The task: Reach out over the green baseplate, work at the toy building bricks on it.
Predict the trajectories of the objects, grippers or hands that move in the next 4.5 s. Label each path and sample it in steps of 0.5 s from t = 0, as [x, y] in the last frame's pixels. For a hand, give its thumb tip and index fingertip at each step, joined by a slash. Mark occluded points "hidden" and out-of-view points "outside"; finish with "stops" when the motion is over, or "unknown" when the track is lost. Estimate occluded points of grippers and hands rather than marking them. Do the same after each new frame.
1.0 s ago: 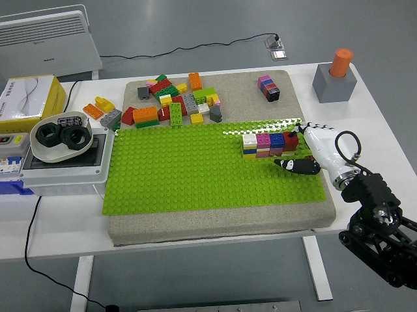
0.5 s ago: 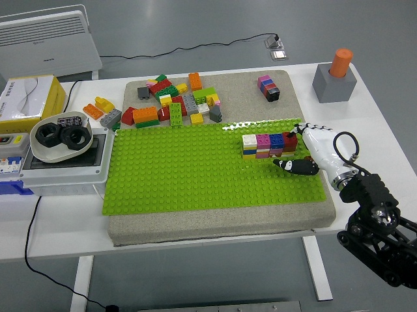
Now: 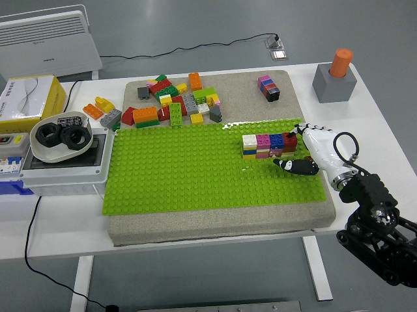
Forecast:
white and black robot hand: [274, 161]/[287, 136] [274, 161]/[287, 136] [274, 161]/[288, 136] [272, 157]/[286, 133] [271, 151]/[285, 129] [283, 153]/[298, 131] [338, 133]/[354, 110] [370, 120]/[390, 98] [350, 127]/[365, 105] [324, 147]/[330, 125]

